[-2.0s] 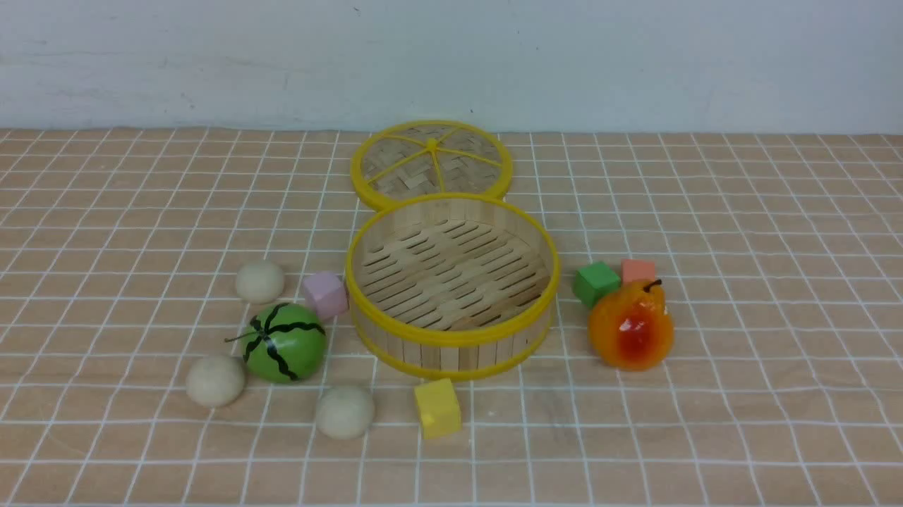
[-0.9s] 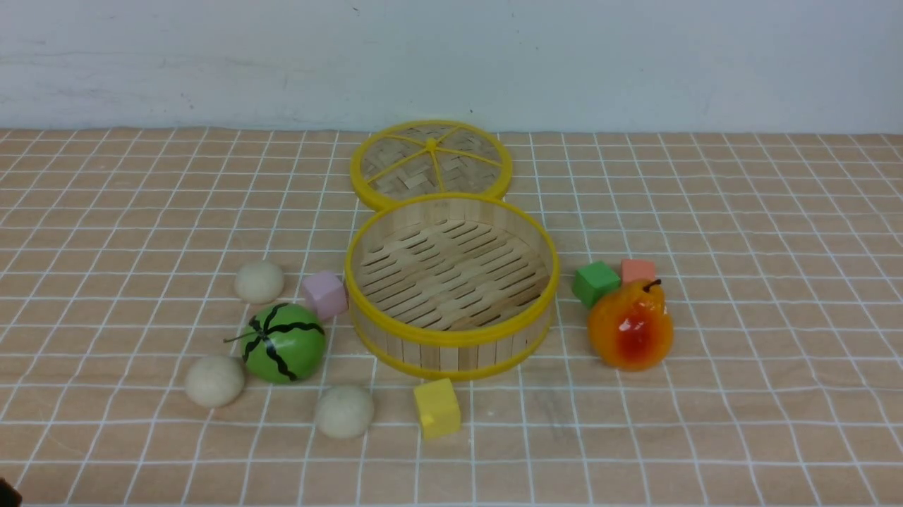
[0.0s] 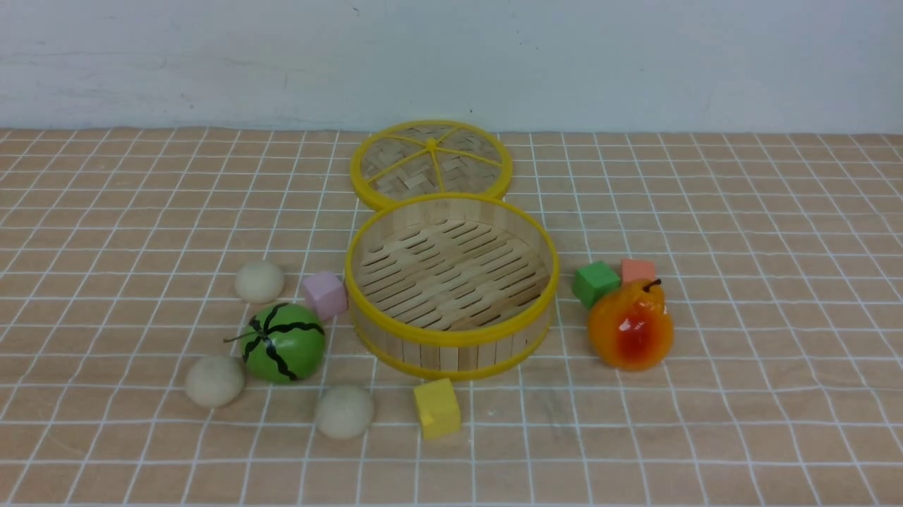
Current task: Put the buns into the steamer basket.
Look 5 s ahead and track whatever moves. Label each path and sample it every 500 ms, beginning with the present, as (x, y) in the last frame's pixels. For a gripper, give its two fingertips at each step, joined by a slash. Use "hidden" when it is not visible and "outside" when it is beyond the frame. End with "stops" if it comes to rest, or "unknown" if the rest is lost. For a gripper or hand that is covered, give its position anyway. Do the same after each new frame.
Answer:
white bun: (344, 411) (344, 411) (344, 411) (346, 412) (347, 413) (395, 296) (436, 251) (449, 288) stops
robot's left gripper: outside (89, 307)/(111, 293) (286, 352)/(311, 344) (348, 363)/(376, 362) (357, 381)/(378, 381) (404, 286)/(404, 286) (457, 190)/(457, 190) (465, 268)/(469, 268) (427, 234)/(469, 235) (173, 185)/(227, 181) (153, 311)/(203, 303)

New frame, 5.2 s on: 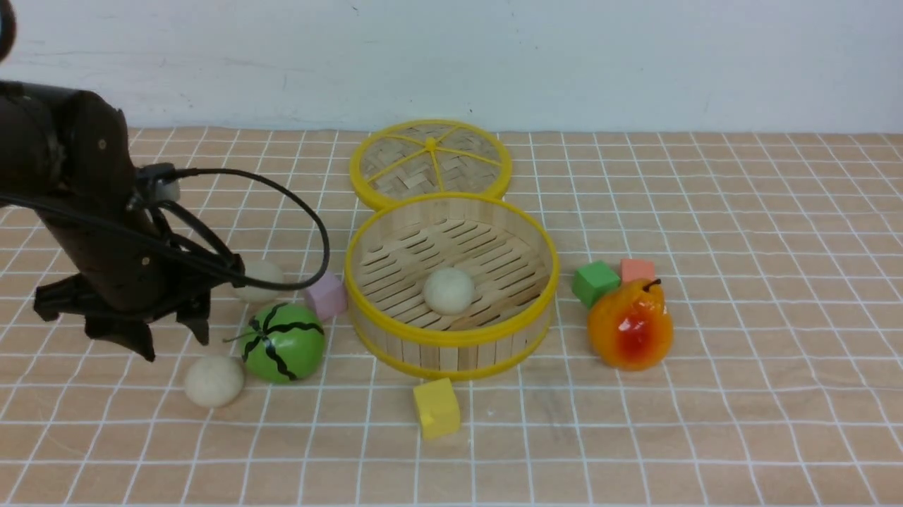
white bun: (214, 380) (207, 368) (199, 355) (410, 221) (489, 237) (507, 267) stops
white bun: (260, 280) (260, 280) (260, 280) (260, 280) (260, 280) (260, 280) (260, 280) (260, 280) (262, 282) (295, 232) (363, 227)
robot's left gripper: (173, 321)/(221, 310) (208, 351)/(237, 344) (209, 319)/(209, 319) (402, 151)/(402, 151) (515, 231)/(517, 231) (491, 213)/(531, 208) (286, 127)/(340, 125) (269, 203)/(307, 201) (256, 241)/(287, 242) (278, 228)/(278, 228) (406, 200)/(407, 199)

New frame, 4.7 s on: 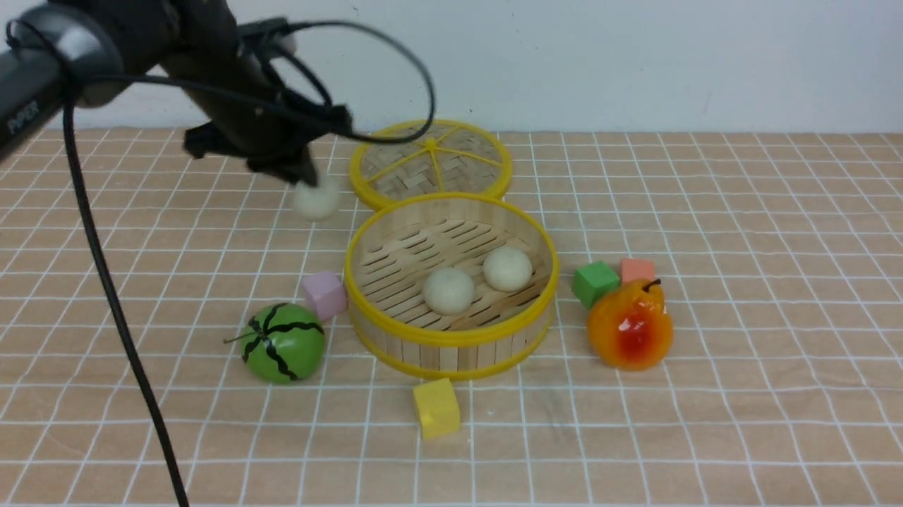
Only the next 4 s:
white bun: (316, 197) (394, 246) (409, 264) stops
robot's left gripper: (323, 161)/(324, 161) (409, 223)/(414, 221) (390, 222)/(425, 213) (270, 64)/(311, 59) outside outside outside outside outside

